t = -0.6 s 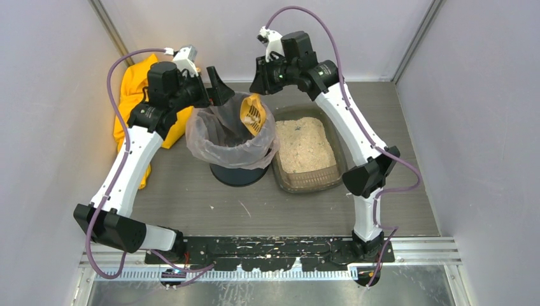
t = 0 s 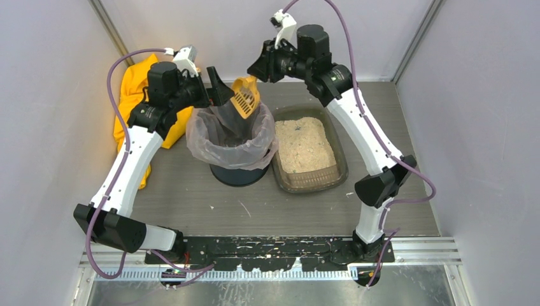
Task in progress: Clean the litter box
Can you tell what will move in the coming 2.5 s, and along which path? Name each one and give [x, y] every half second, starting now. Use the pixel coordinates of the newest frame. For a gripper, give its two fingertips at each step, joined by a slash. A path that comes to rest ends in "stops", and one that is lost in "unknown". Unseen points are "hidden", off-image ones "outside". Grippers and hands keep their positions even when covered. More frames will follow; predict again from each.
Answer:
orange slotted litter scoop: [246, 95] [298, 75] [316, 93] [316, 133] [316, 139] [316, 139]
robot's right gripper: [250, 69]/[253, 68] [325, 46]/[326, 49] [333, 85]/[334, 87] [326, 111]/[335, 124] [350, 106]/[360, 123] [356, 108]/[363, 126]

